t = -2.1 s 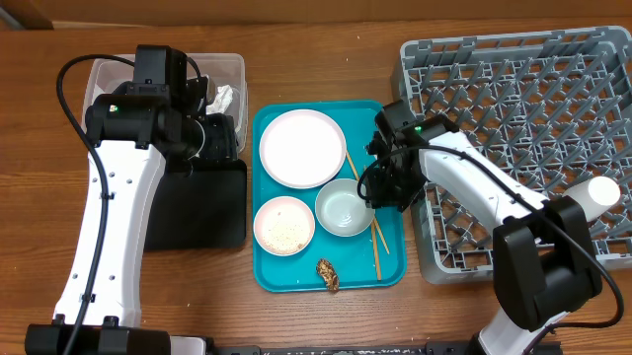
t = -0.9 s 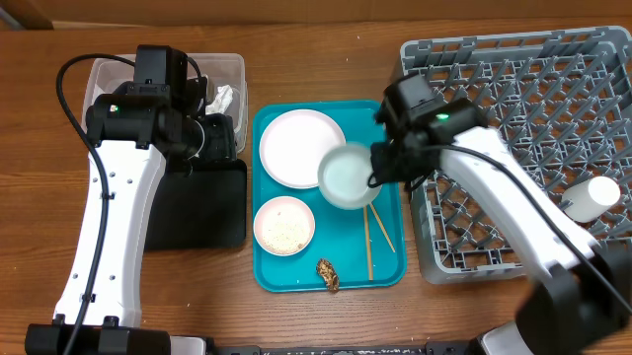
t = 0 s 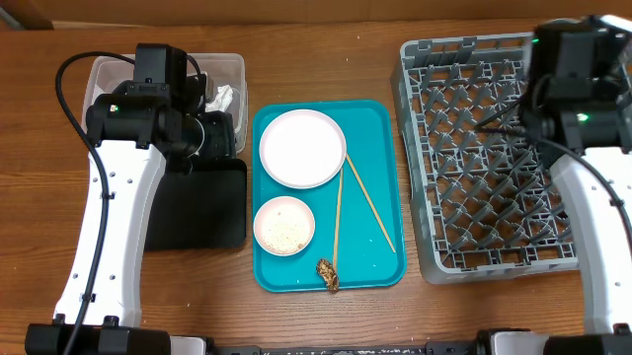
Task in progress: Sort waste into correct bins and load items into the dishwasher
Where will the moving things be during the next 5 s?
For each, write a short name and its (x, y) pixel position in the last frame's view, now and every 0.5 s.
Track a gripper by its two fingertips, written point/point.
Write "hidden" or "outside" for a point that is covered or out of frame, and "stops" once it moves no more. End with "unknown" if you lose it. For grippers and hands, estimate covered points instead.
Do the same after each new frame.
grey bowl: (565, 51) hidden hidden hidden hidden hidden hidden hidden hidden (578, 118) (578, 118)
robot's right gripper: (598, 80)/(598, 80) outside outside outside outside outside (614, 132)/(626, 138) (580, 112)/(609, 127) (484, 124)/(517, 140) (388, 158)/(422, 156) (353, 193)/(385, 186)

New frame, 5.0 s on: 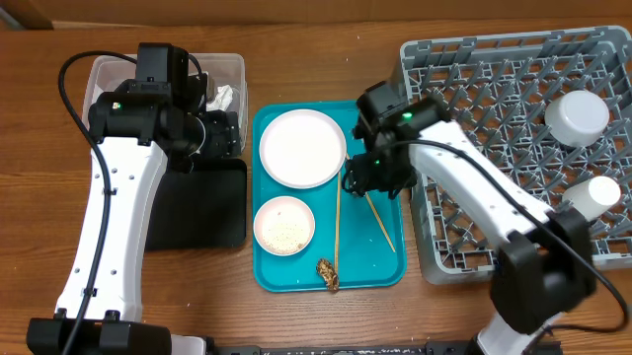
wooden chopstick: (370, 202) (370, 202) (372, 203) (384, 200) (405, 193) (427, 186) (439, 181) hidden hidden hidden hidden
robot's right gripper: (353, 193)/(385, 186) (362, 210)/(385, 205) (370, 211)/(378, 209) (378, 216)/(378, 216) (385, 167)/(385, 167) (447, 174)/(447, 174) (440, 189)/(440, 189) (437, 190)/(442, 189) (435, 188)/(444, 187) (367, 151)/(380, 149) (331, 206)/(348, 204)

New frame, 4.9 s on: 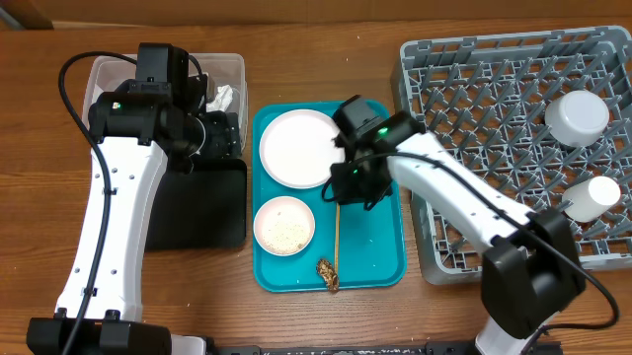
wooden chopstick: (338, 224) (338, 224) (338, 224) (339, 224) (348, 227) (359, 225) (380, 207) (433, 168) (440, 179) (441, 191) (440, 193)
robot's left gripper: (202, 150)/(242, 143) (202, 150)/(242, 143) (201, 150)/(242, 143) (201, 150)/(242, 143) (201, 151)/(242, 144) (201, 151)/(242, 144) (201, 152)/(242, 144) (201, 151)/(242, 144) (201, 151)/(242, 144) (201, 152)/(242, 144) (241, 153)/(282, 152)
robot's right gripper: (337, 200)/(353, 198) (340, 227)/(358, 227) (339, 227)/(358, 227) (338, 232)/(356, 233) (350, 236)/(359, 237) (358, 237)/(360, 237) (373, 207)/(374, 207) (445, 176)/(445, 176) (444, 190)/(445, 190) (437, 189)/(451, 188) (470, 163)/(495, 171)

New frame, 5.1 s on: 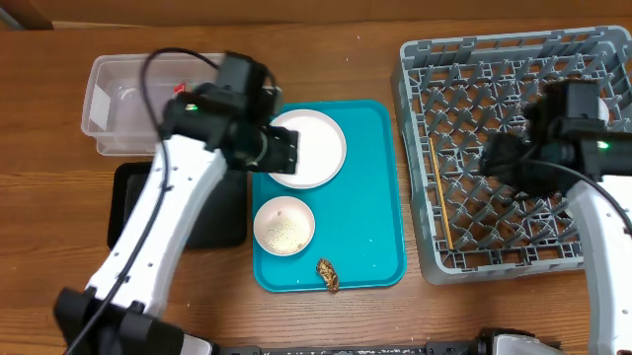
pink bowl: (283, 226) (283, 226) (283, 226) (283, 226) (285, 223) (287, 217) (282, 207) (243, 183) (212, 177) (203, 177) (203, 167)
white rice: (285, 233) (285, 233) (285, 233) (285, 233) (286, 230) (288, 225) (284, 214) (244, 190) (206, 194) (189, 209) (197, 207)
robot's left gripper: (256, 159)/(297, 160) (307, 214)/(342, 225) (302, 222)/(334, 233) (300, 231)/(323, 238) (311, 230)/(317, 232) (316, 228)/(316, 228) (315, 221)/(316, 221) (262, 180)/(262, 180) (214, 164)/(215, 164) (199, 168)/(199, 168) (196, 157)/(196, 157)

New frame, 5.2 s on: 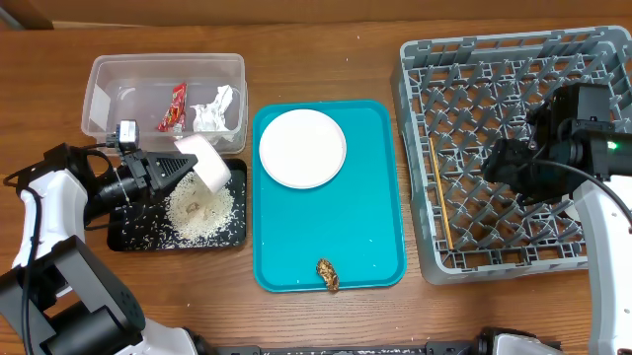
pink bowl: (203, 163) (202, 156) (201, 156) (257, 168) (313, 180) (337, 205) stops
robot's left gripper: (196, 158)/(196, 157) (192, 150)/(192, 150) (191, 150)/(191, 150) (223, 164)/(223, 164) (329, 189)/(329, 189) (355, 222)/(355, 222) (343, 183)/(371, 195) (233, 154)/(273, 152) (194, 160)/(243, 147) stops
robot's right gripper: (483, 170)/(517, 182) (483, 170)/(517, 182) (483, 170)/(517, 182) (483, 170)/(517, 182) (483, 170)/(517, 182) (483, 170)/(517, 182) (481, 167)/(518, 180) (413, 159)/(447, 162) (360, 196)/(391, 195) (361, 207)/(378, 207) (368, 210)/(371, 210)

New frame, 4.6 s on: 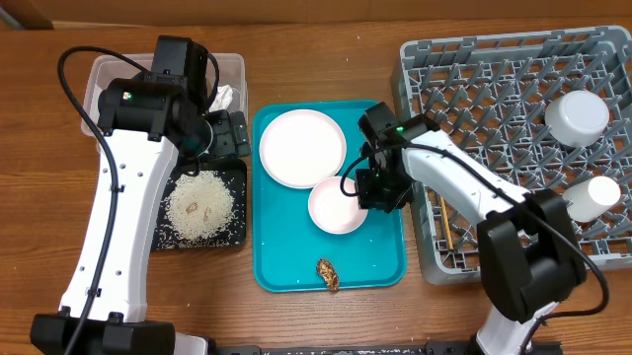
pink bowl: (338, 205) (341, 208) (351, 179) (458, 65) (554, 56) (602, 67) (577, 73) (547, 78) (527, 85) (497, 97) (494, 100)
robot's right gripper: (362, 209)/(377, 208) (369, 210)/(370, 210) (381, 182)/(382, 182) (506, 73)/(506, 73) outside (607, 95)/(607, 95) (586, 93)/(586, 93) (546, 96)/(554, 97) (534, 113)/(545, 114) (503, 104)/(531, 112) (435, 144)/(469, 155)

